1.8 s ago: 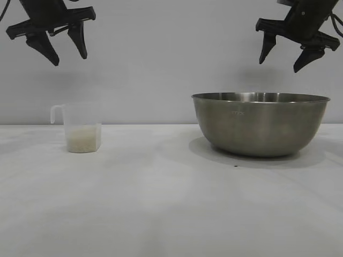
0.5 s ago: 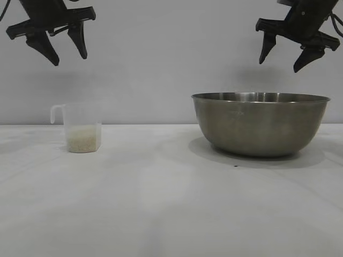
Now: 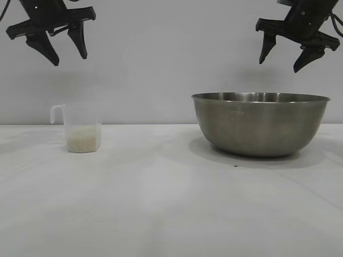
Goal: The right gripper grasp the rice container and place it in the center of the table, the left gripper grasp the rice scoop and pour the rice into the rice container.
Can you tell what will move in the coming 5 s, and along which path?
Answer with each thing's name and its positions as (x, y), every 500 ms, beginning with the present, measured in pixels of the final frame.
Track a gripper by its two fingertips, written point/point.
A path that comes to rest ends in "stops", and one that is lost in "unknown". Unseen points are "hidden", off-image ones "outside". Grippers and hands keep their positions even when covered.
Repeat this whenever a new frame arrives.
stainless steel bowl: (260, 124) (260, 124) (260, 124) (260, 124) (260, 124) (259, 123) (253, 122) (239, 121) (204, 124) (192, 126) (192, 126)
right gripper: (260, 64)/(295, 72) (261, 71)/(296, 79) (266, 77)/(304, 85) (279, 86)/(318, 92) (285, 107)/(319, 112) (289, 114)/(320, 117) (296, 116)/(312, 119) (292, 118)/(297, 120) (259, 119)/(264, 120) (240, 119)/(259, 122) (235, 109)/(276, 115)

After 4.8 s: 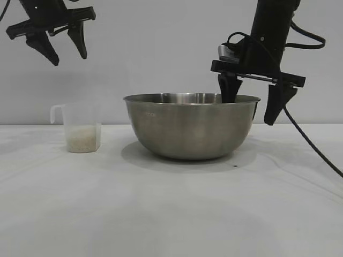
right gripper: (227, 119)/(269, 125) (247, 94)/(288, 100) (267, 70)/(306, 74) (300, 46)/(326, 50) (335, 27)/(342, 31) outside outside outside outside outside outside

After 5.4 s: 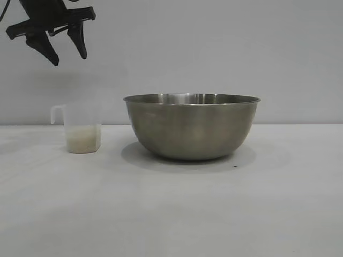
left gripper: (57, 65)/(85, 58) (57, 65)/(85, 58) (57, 71)/(85, 65) (50, 82)/(78, 79) (39, 71)/(68, 68) (25, 54)/(57, 47) (18, 9)/(50, 1) outside outside outside outside

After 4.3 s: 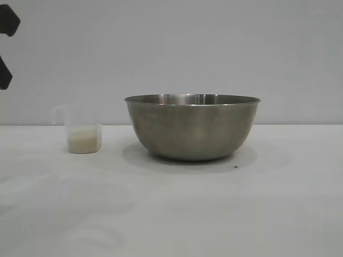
left gripper: outside outside outside (15, 111)/(40, 113) (30, 98)/(54, 97) (38, 105)/(61, 105) (41, 110)/(63, 110) (41, 112)/(62, 112) (40, 114)/(61, 114) (45, 114)/(65, 114) (51, 113)/(71, 114)

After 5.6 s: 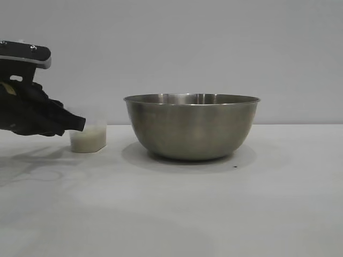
translucent plastic measuring cup: (87, 128) (94, 128) (94, 127) (92, 125) (99, 87) (118, 61) (146, 55) (160, 60) (168, 78) (168, 82) (169, 78)
left gripper: (60, 114)/(76, 119) (71, 111)/(77, 113) (72, 109)/(76, 111) (71, 107)/(74, 108) (80, 67)/(83, 69) (103, 40)/(106, 43) (138, 29)/(140, 34) (162, 31)/(162, 36) (179, 49)/(177, 54) (183, 55)/(182, 61) (187, 51)/(185, 56)

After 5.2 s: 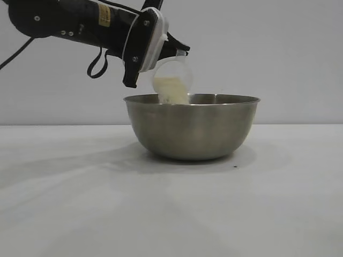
translucent plastic measuring cup: (170, 76) (168, 79) (166, 81) (167, 70) (160, 43) (127, 38) (105, 55) (90, 79) (85, 104) (78, 104) (78, 110)
left gripper: (189, 49)/(186, 54) (195, 54)/(191, 59) (196, 57)/(191, 63) (194, 44)/(190, 50) (174, 16)/(173, 21) (126, 12)/(125, 17) (93, 33)/(96, 35) (74, 60)/(77, 62) (66, 89)/(70, 90) (58, 88)/(62, 89) (57, 94)/(61, 95)

